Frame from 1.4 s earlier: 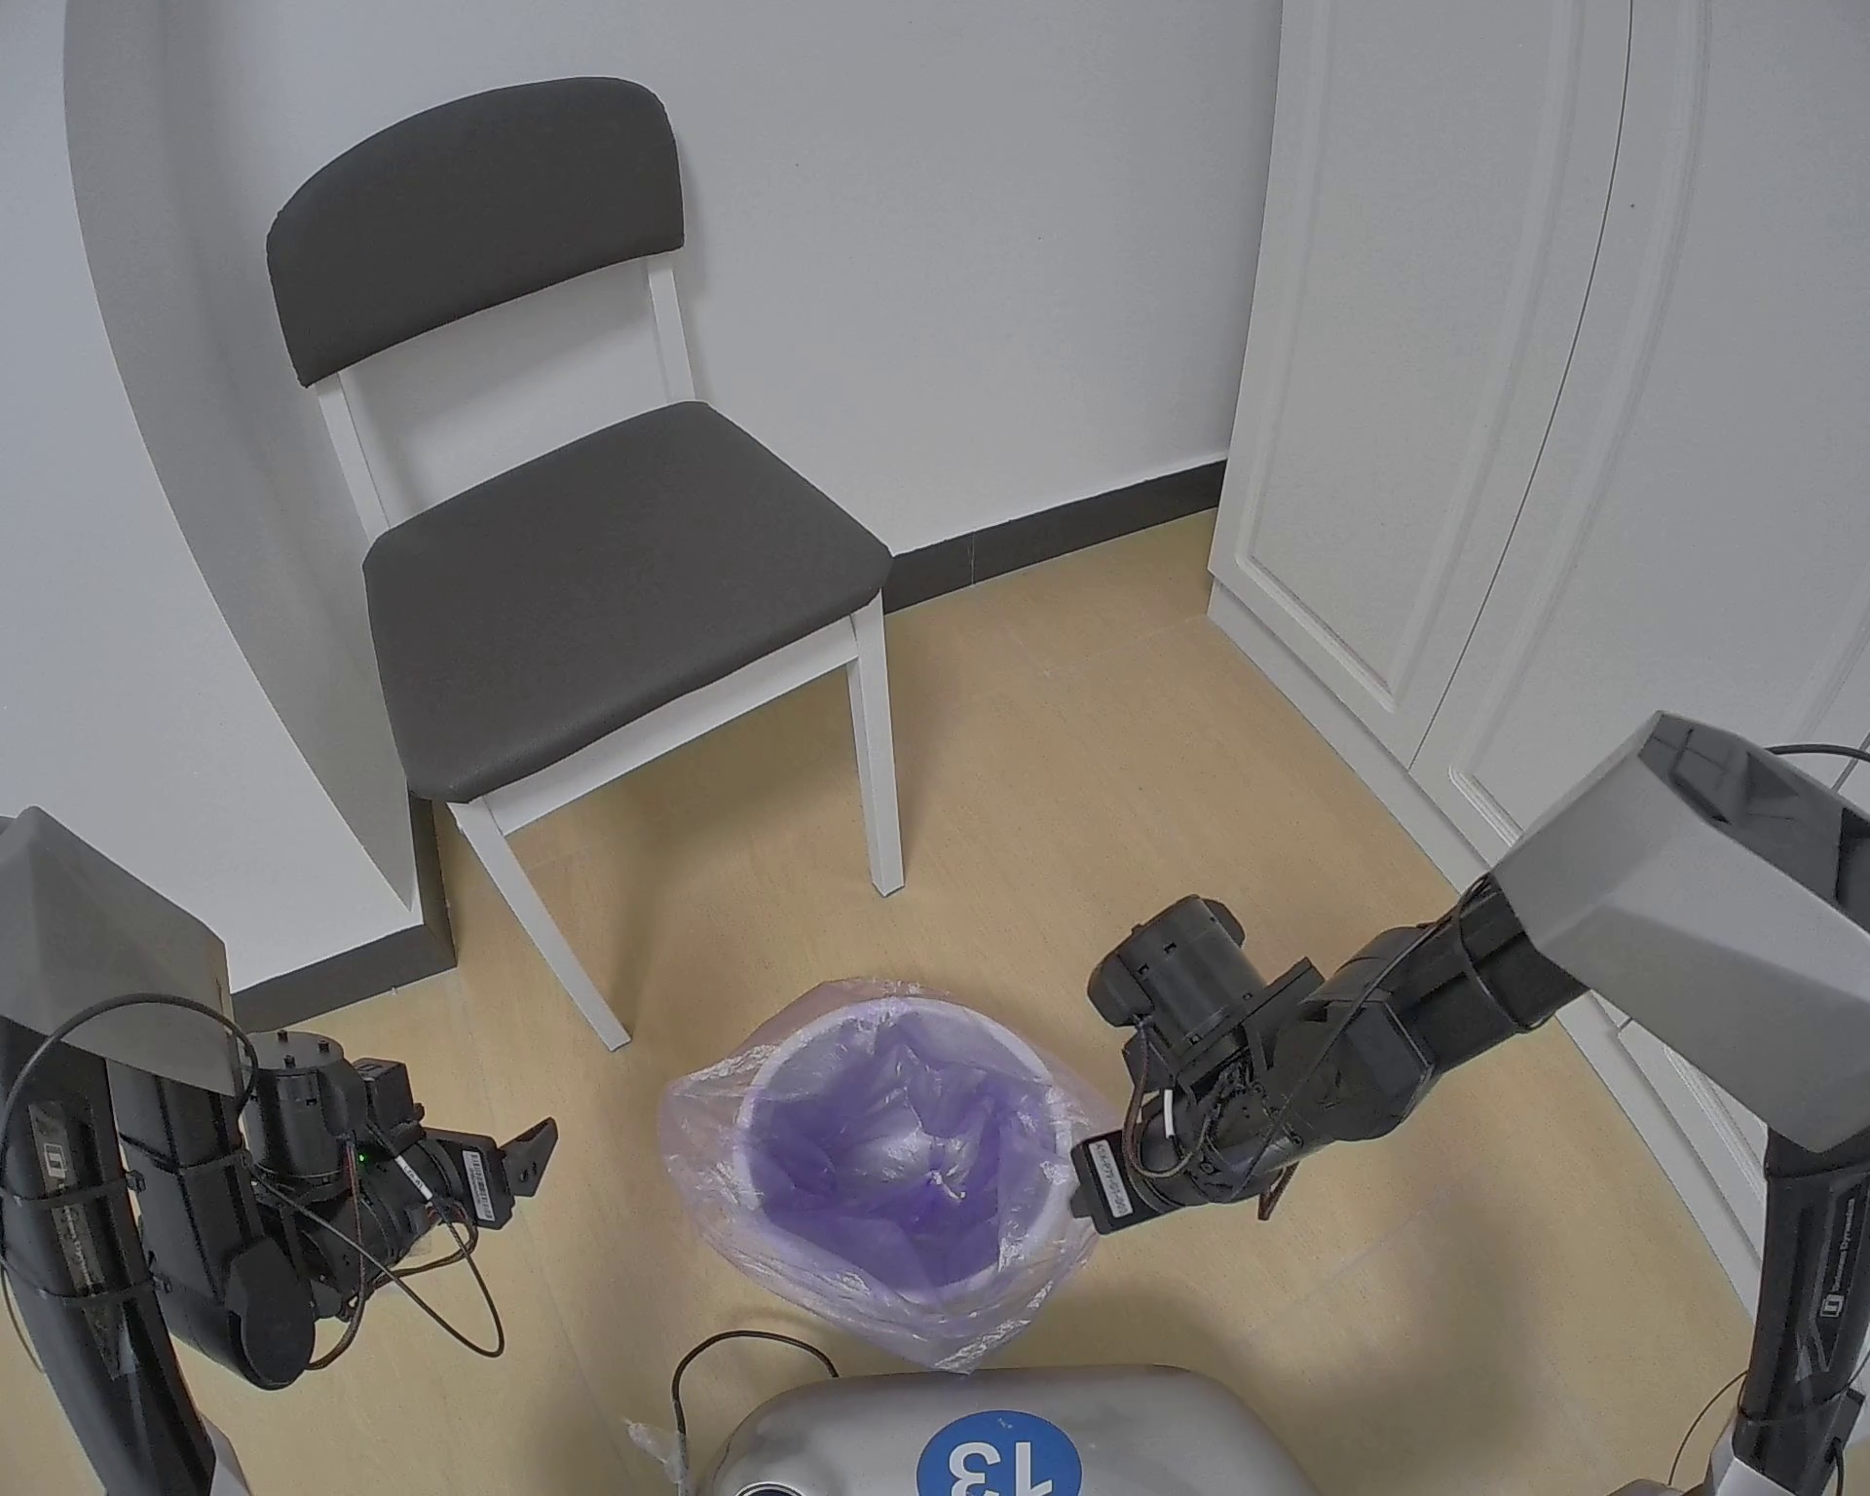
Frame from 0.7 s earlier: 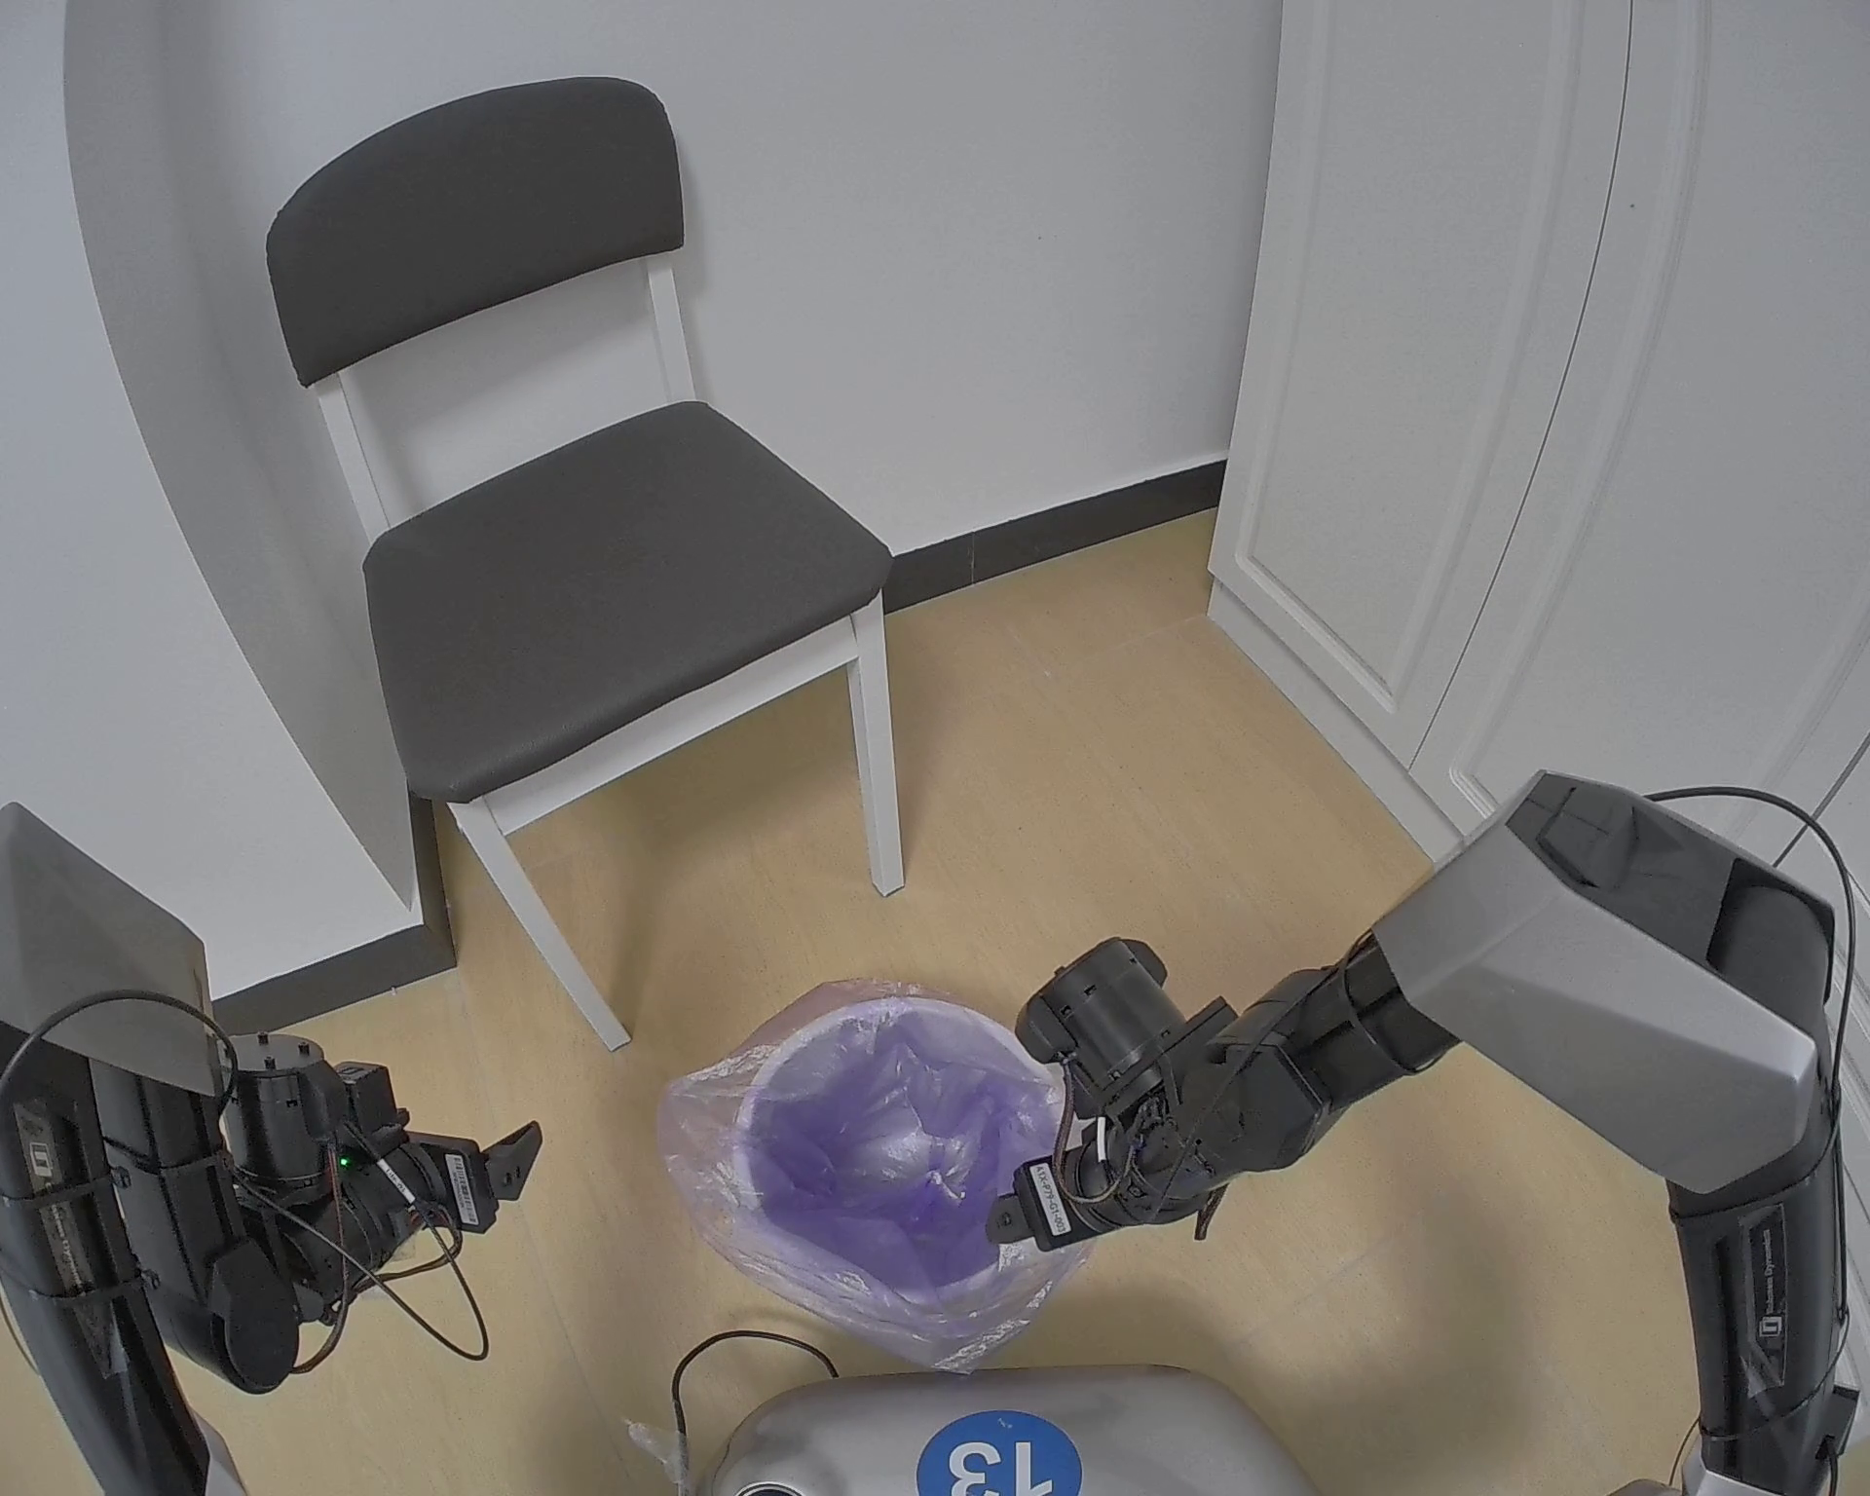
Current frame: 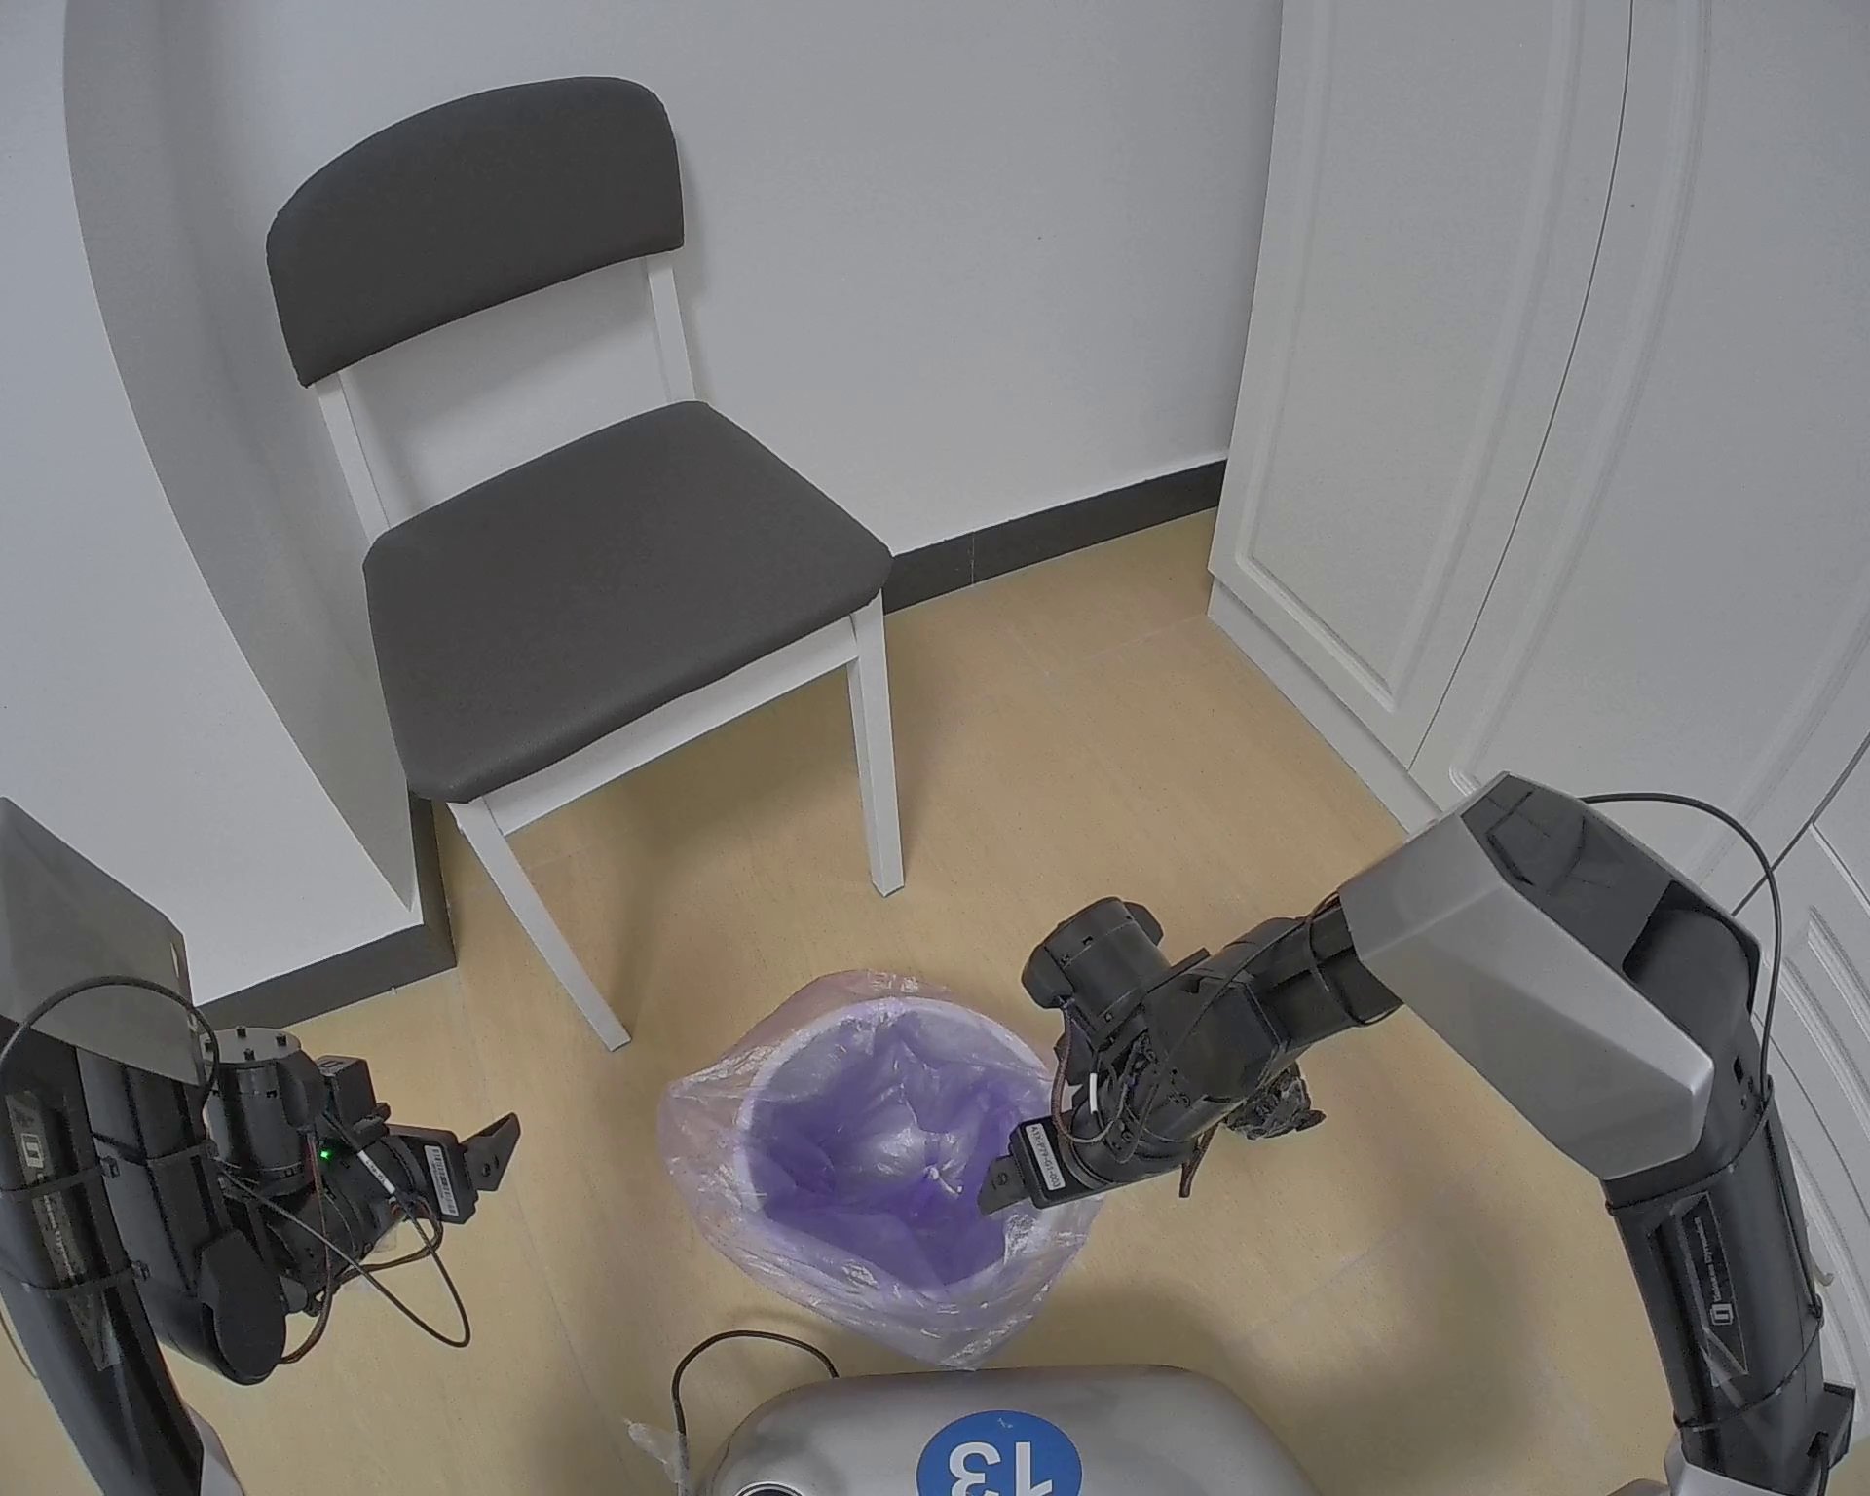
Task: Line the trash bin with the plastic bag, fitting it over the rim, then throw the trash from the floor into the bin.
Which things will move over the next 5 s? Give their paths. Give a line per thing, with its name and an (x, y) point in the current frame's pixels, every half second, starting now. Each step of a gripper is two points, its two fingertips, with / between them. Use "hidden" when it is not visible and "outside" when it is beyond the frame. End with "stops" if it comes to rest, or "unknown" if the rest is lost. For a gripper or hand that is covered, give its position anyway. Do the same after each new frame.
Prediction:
purple plastic bag: (885, 1166) (888, 1167) (890, 1168) (899, 1161) (915, 1143) stops
robot's right gripper: (992, 1204)/(1119, 1172) (984, 1202)/(1114, 1177) (982, 1198)/(1102, 1178) (1074, 1180)/(1080, 1179) (1152, 1094)/(1157, 1093) (1122, 1109)/(1127, 1107) (1066, 1071)/(1072, 1069) (1081, 1038)/(1086, 1036) (1082, 1046)/(1086, 1044) (1038, 1003)/(1042, 1002) (1034, 1012)/(1038, 1012)

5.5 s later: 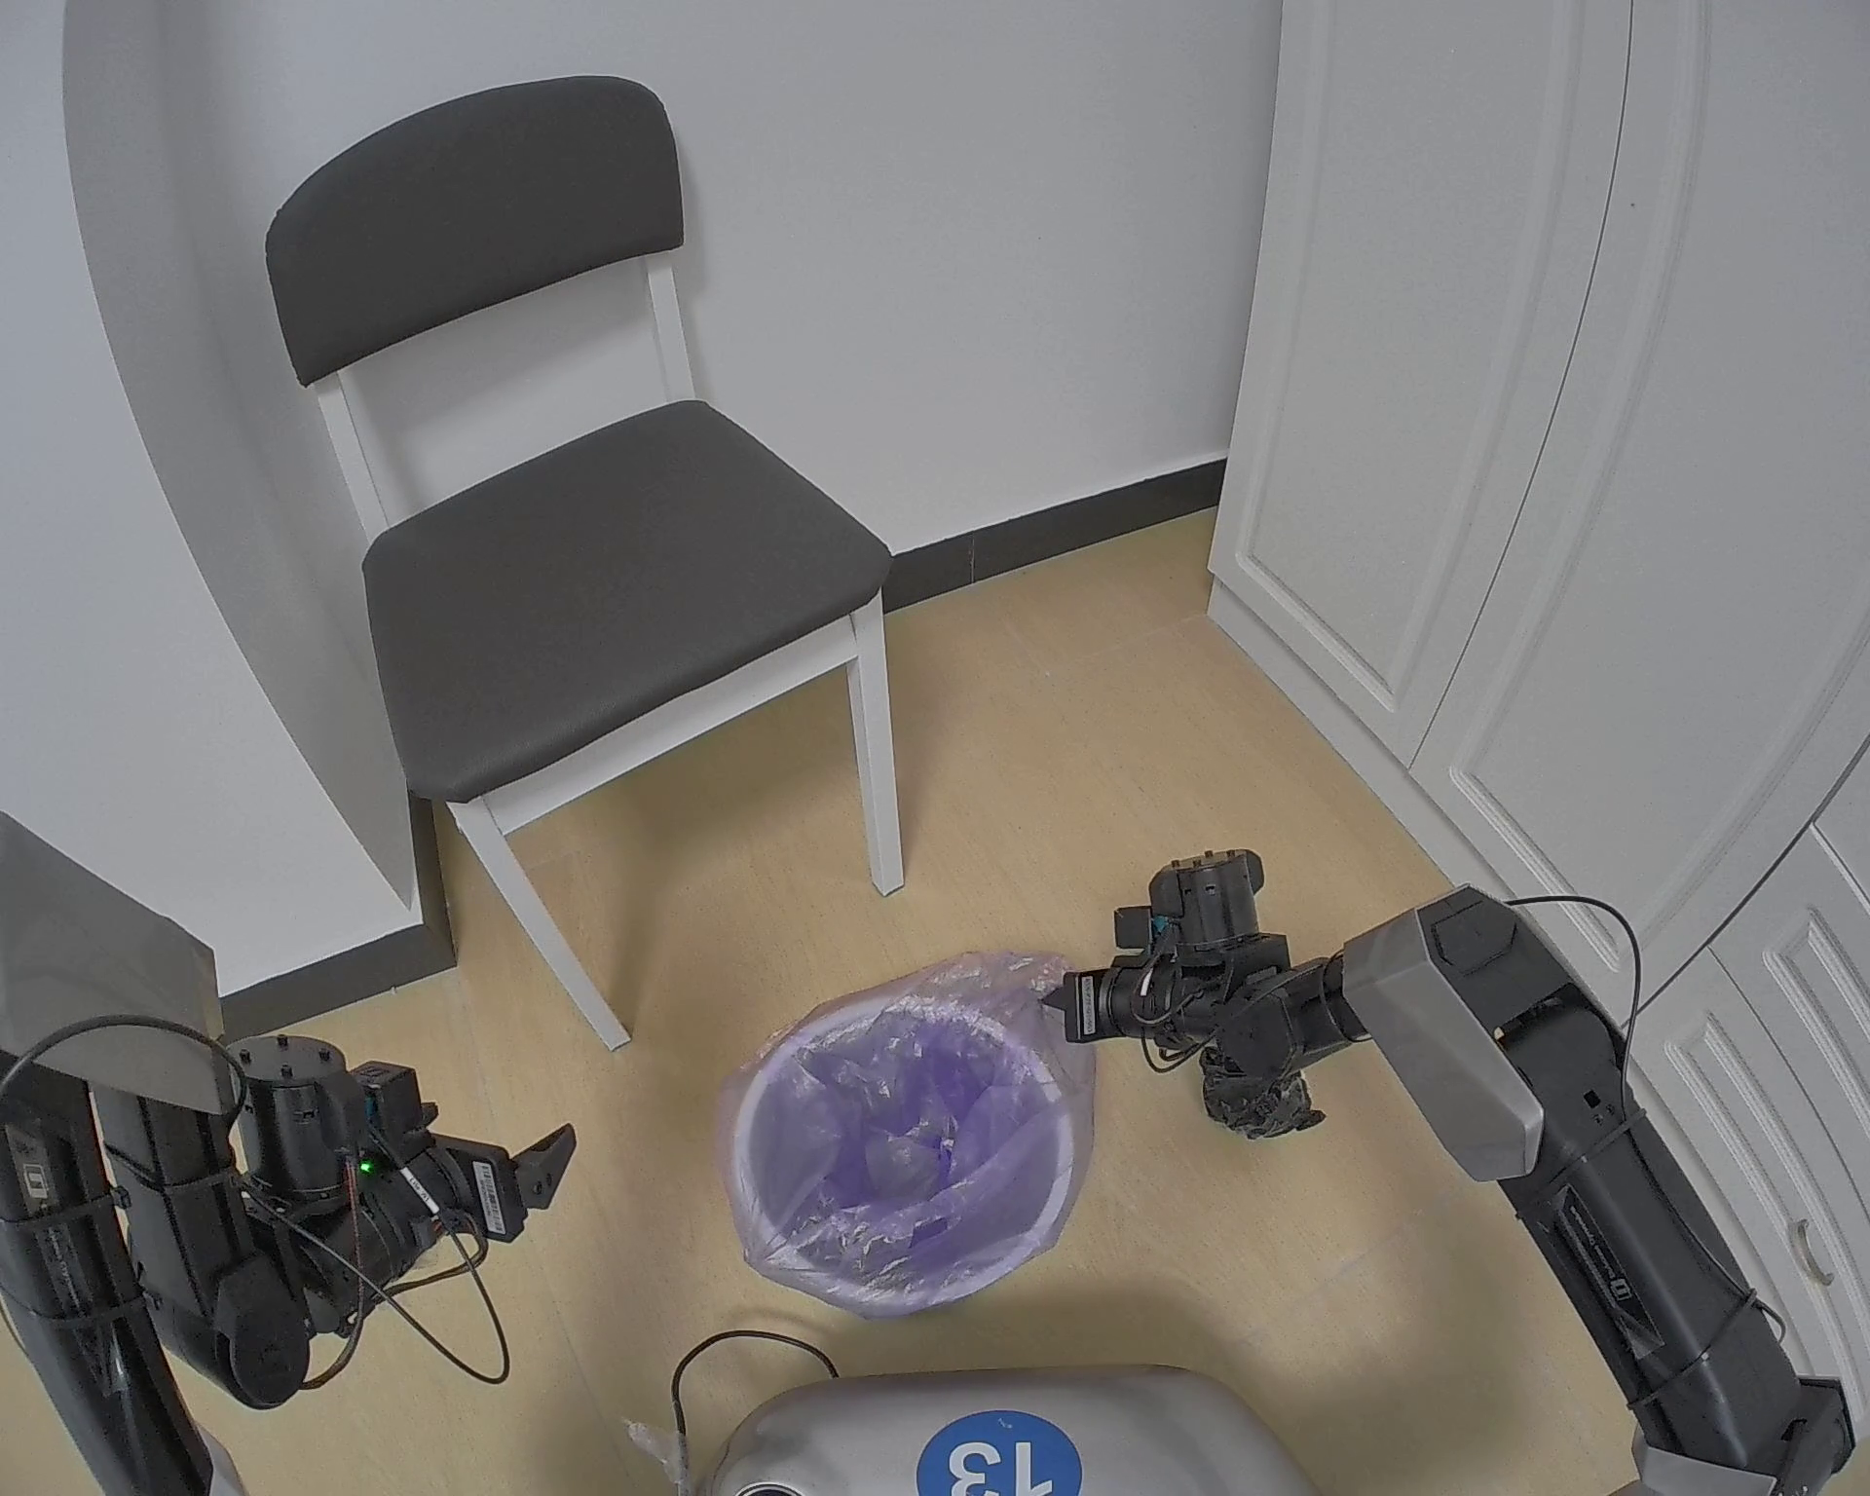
purple plastic bag: (912, 1140) (894, 1148) (897, 1145) (898, 1145) (904, 1142) (910, 1143) (919, 1147) (939, 1169) (938, 1165) (932, 1153) (933, 1149)
robot's left gripper: (445, 1114)/(577, 1141) (506, 1078)/(643, 1121) (700, 1082)/(835, 1170) (847, 1234)/(962, 1337) (890, 1225)/(996, 1320) (886, 1222)/(984, 1310) (976, 1282)/(980, 1287) (1029, 1357)/(1033, 1362) (1054, 1379)/(1059, 1384) (1047, 1293)/(1052, 1298) (1062, 1242)/(1067, 1247)
robot's right gripper: (1041, 994)/(1045, 994) (992, 1007)/(1081, 995) (1043, 995)/(1134, 985) (1092, 975)/(1178, 974) (1188, 893)/(1260, 914) (1195, 899)/(1266, 919) (1160, 922)/(1233, 937) (1063, 988)/(1142, 979) (1037, 996)/(1117, 981) (1047, 986)/(1127, 974) (1061, 977)/(1141, 967)

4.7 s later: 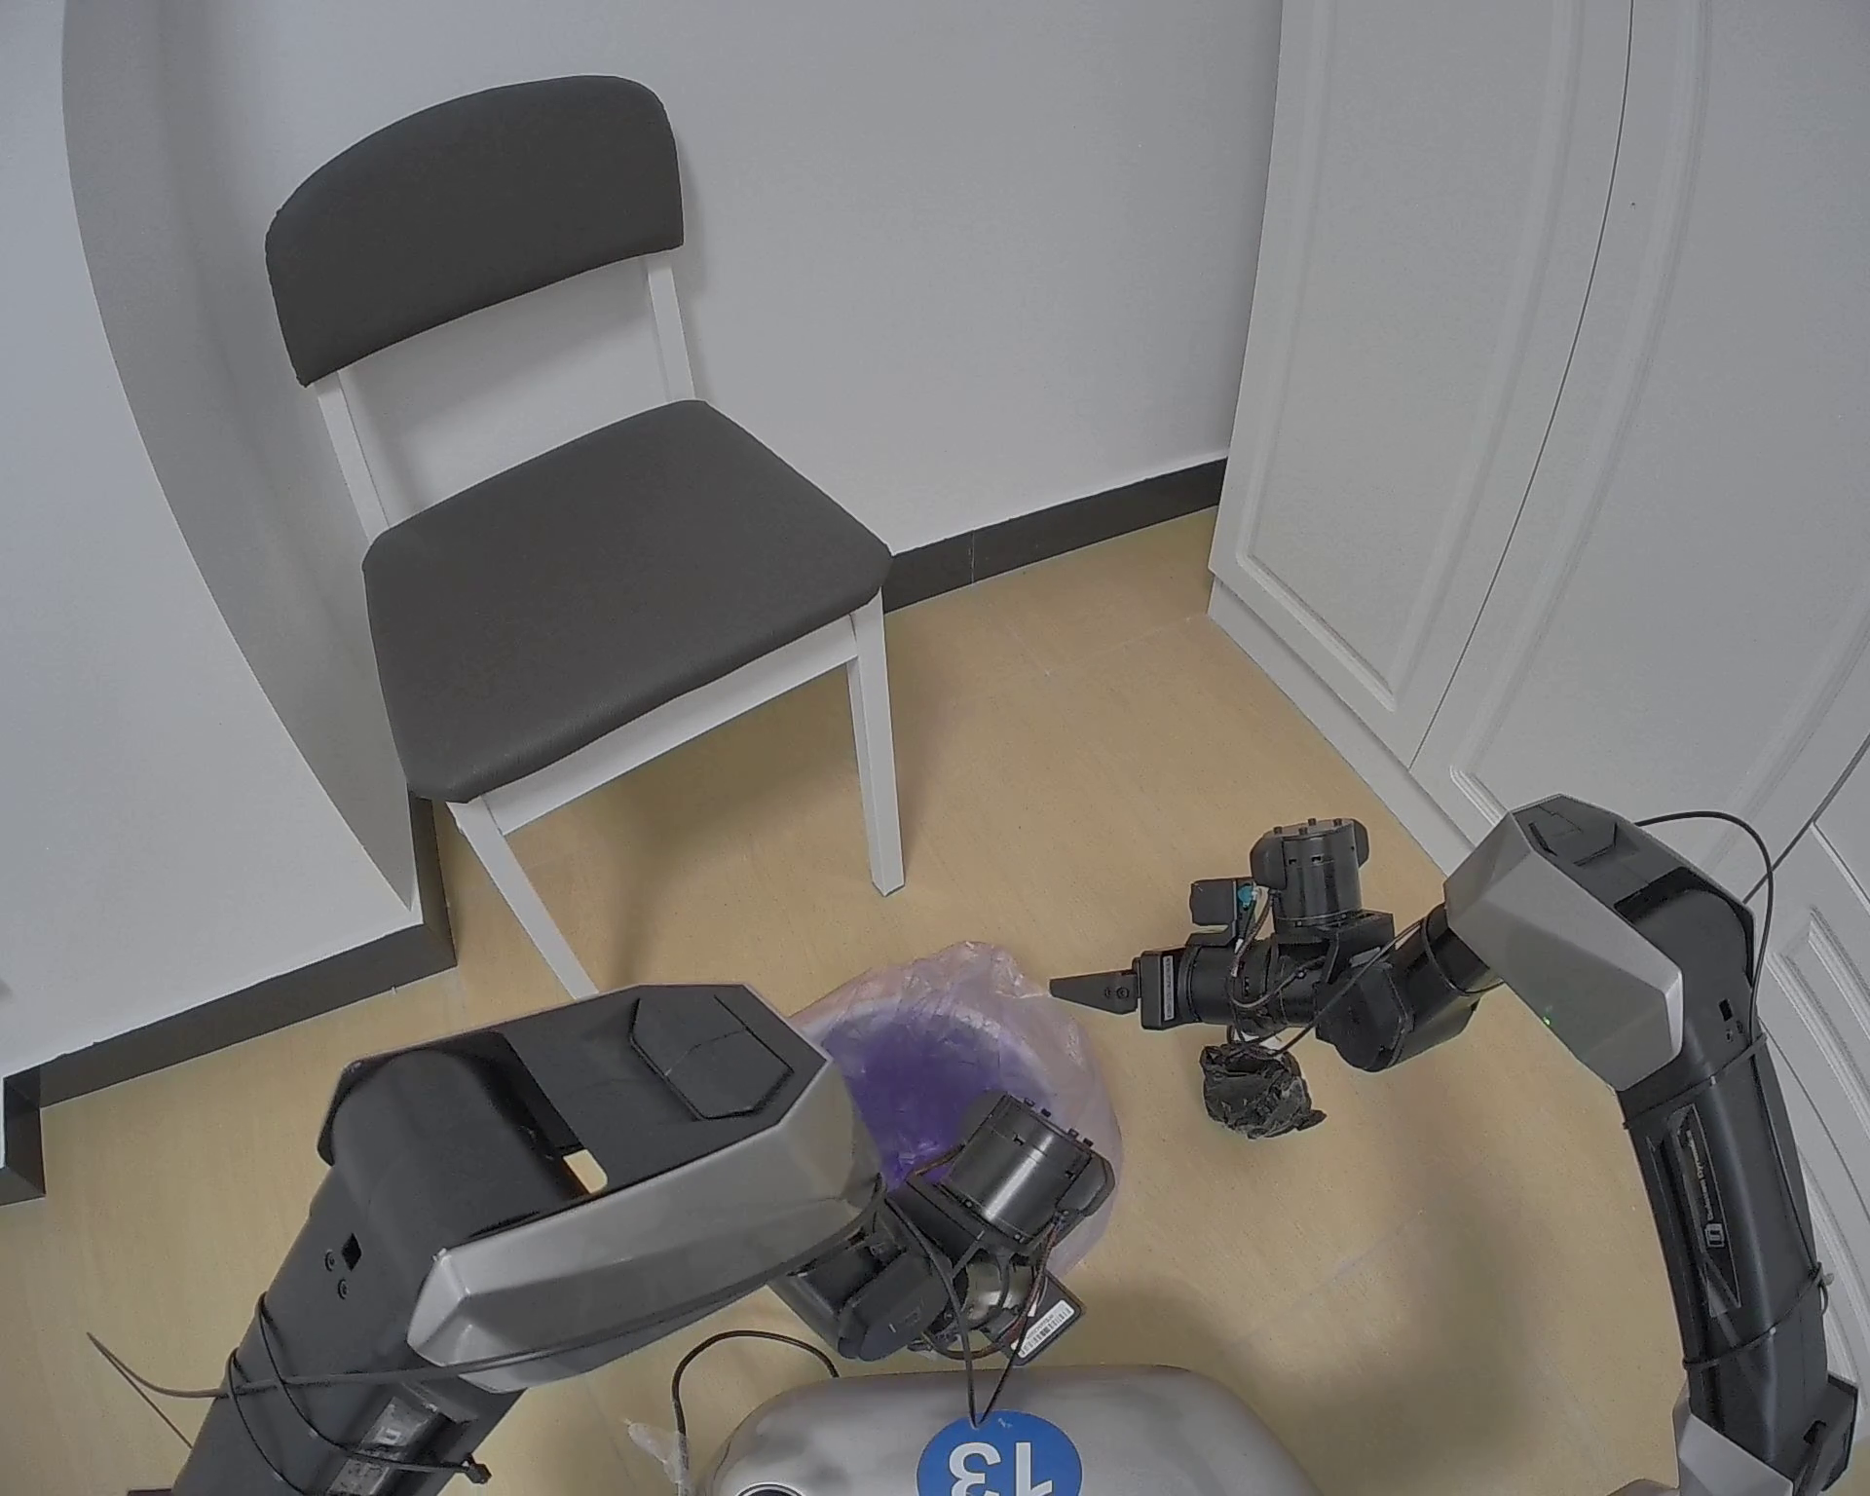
robot's left gripper: (1029, 1266)/(1033, 1270) (1122, 1247)/(1127, 1252) (1188, 1216)/(1193, 1220) (1135, 1258)/(1140, 1261) (1087, 1318)/(1093, 1322) (1024, 1280)/(1142, 1353) (927, 1226)/(1062, 1304) (809, 1132)/(934, 1205) (767, 1139)/(881, 1223) (695, 1188)/(810, 1272) (690, 1165)/(797, 1250)
robot's right gripper: (1051, 983)/(1131, 971) (1065, 971)/(1144, 960) (1085, 963)/(1163, 953) (1103, 1013)/(1184, 993) (1081, 1056)/(1160, 1019) (1073, 1102)/(1148, 1050) (1070, 1151)/(1150, 1084) (1067, 1176)/(1146, 1099) (1077, 1167)/(1155, 1089) (1088, 1166)/(1166, 1090) (1093, 1164)/(1171, 1089)

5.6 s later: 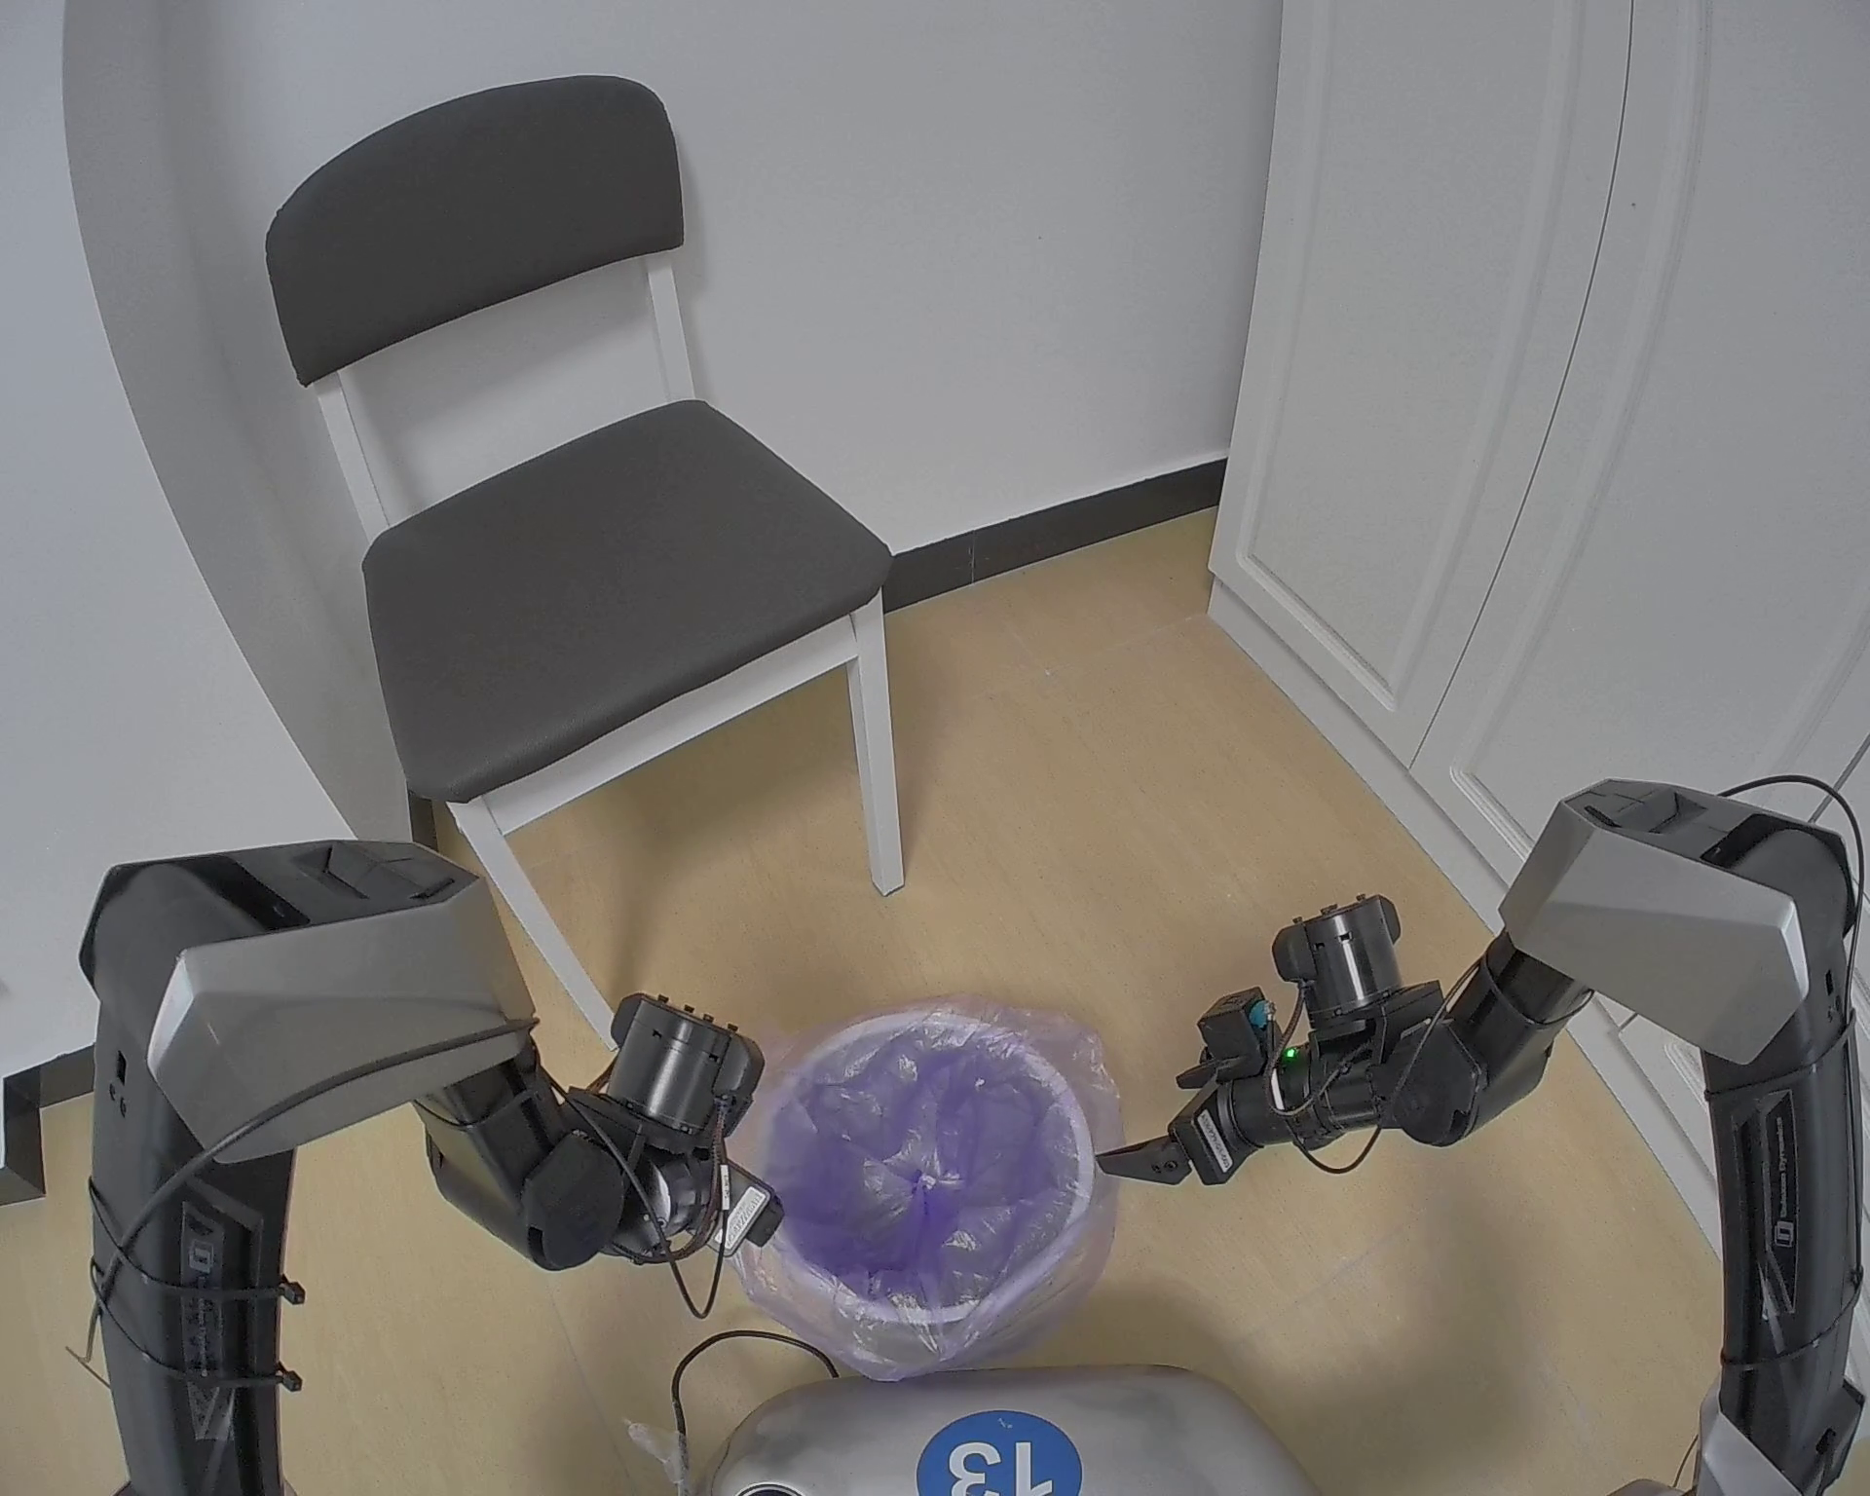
purple plastic bag: (926, 1183) (923, 1179) (925, 1173) (945, 1162) (958, 1152) (942, 1142) stops
robot's left gripper: (646, 1123)/(760, 1204) (618, 1117)/(732, 1192) (645, 1095)/(749, 1170) (677, 1052)/(778, 1125) (667, 1047)/(770, 1117) (670, 1038)/(775, 1104) (661, 1036)/(763, 1103) (666, 1055)/(768, 1123) (661, 1066)/(777, 1120) (634, 1058)/(760, 1097) (634, 1104)/(760, 1142)
robot's right gripper: (1105, 1156)/(1183, 1083) (1124, 1145)/(1204, 1076) (1138, 1094)/(1222, 1028) (1152, 1049)/(1232, 975) (1128, 1065)/(1198, 987) (1075, 1035)/(1157, 973) (1063, 1023)/(1150, 971) (1078, 1034)/(1167, 986) (1103, 1027)/(1196, 981) (1168, 992)/(1270, 943) (1226, 1029)/(1329, 993)

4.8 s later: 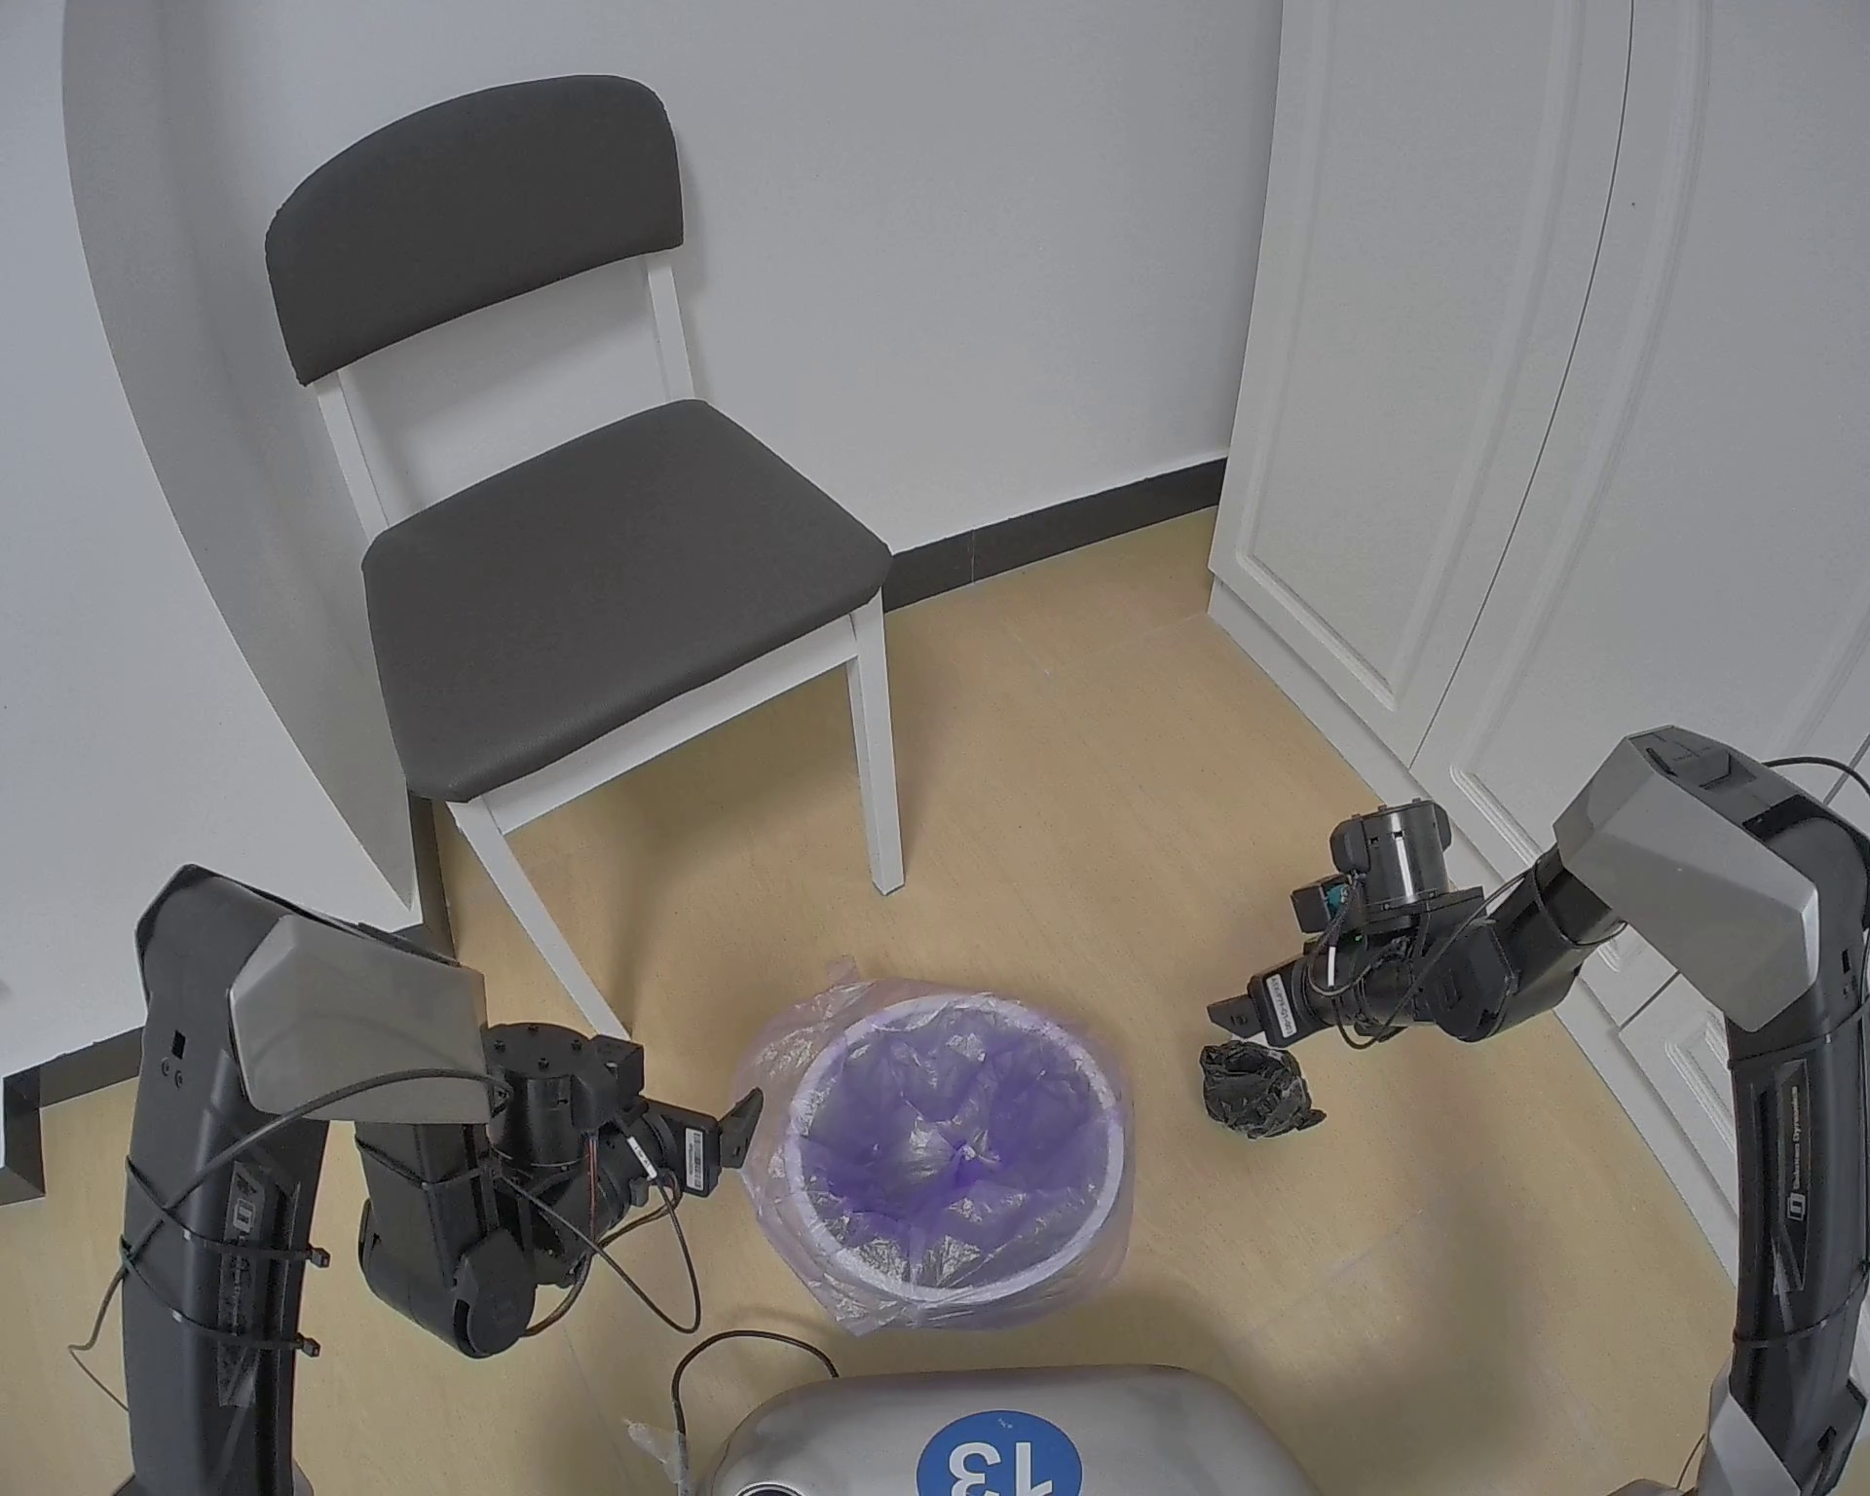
crumpled black and white wrapper: (1259, 1084) (1259, 1084) (1259, 1084) (1259, 1084) (1259, 1084) (1259, 1084) (1252, 1090) (1240, 1097) (1227, 1103) (1255, 1074) (1276, 1006)
robot's left gripper: (630, 1073)/(757, 1110) (640, 1139)/(763, 1173) (643, 1157)/(765, 1187) stops
robot's right gripper: (1218, 1016)/(1320, 972) (1214, 995)/(1317, 966) (1135, 1056)/(1238, 1028) (1164, 1076)/(1268, 1043) (1194, 1077)/(1295, 1035) (1202, 1087)/(1297, 1034) (1249, 1061)/(1253, 1058) (1248, 1058)/(1252, 1055) (1252, 1051)/(1257, 1048) (1280, 1019)/(1285, 1017) (1321, 938)/(1326, 936)

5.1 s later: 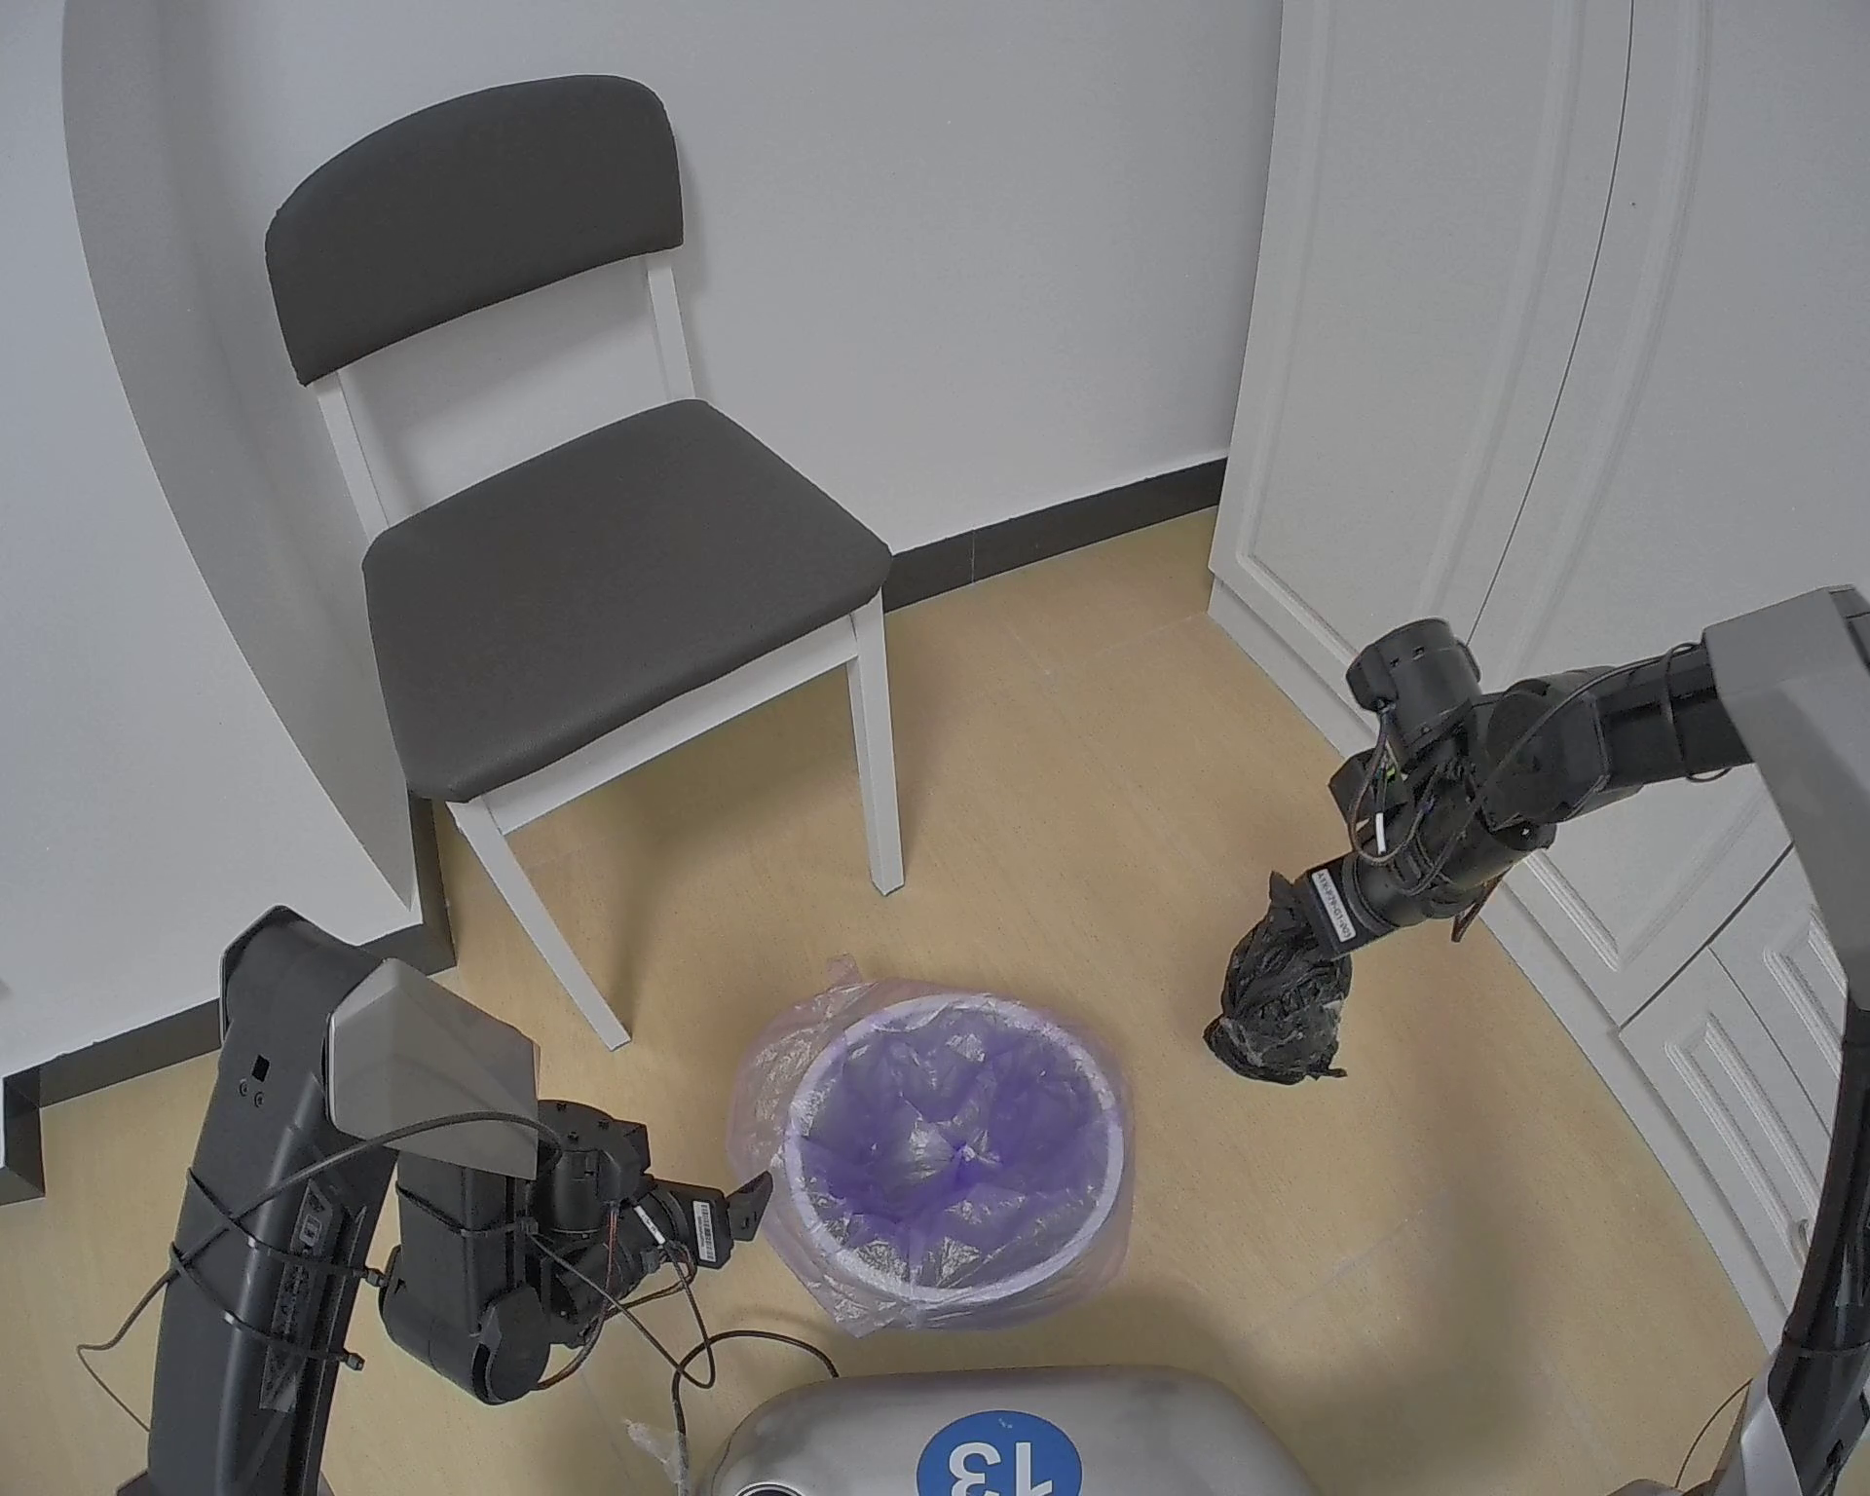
crumpled black and white wrapper: (1280, 991) (1278, 921) (1150, 937) (1050, 1000) (964, 1070) (952, 1106) (960, 1133) (967, 1160) (958, 1178) (949, 1196) (944, 1207)
robot's right gripper: (1332, 916)/(1337, 913) (1334, 838)/(1340, 836) (1188, 856)/(1194, 852) (975, 929)/(981, 925) (959, 1052)/(964, 1048) (949, 1121)/(954, 1116) (952, 1129)/(958, 1125) (969, 1117)/(974, 1114) (926, 1167)/(1002, 1119) (933, 1161)/(1046, 1091) (1132, 1083)/(1241, 1017)

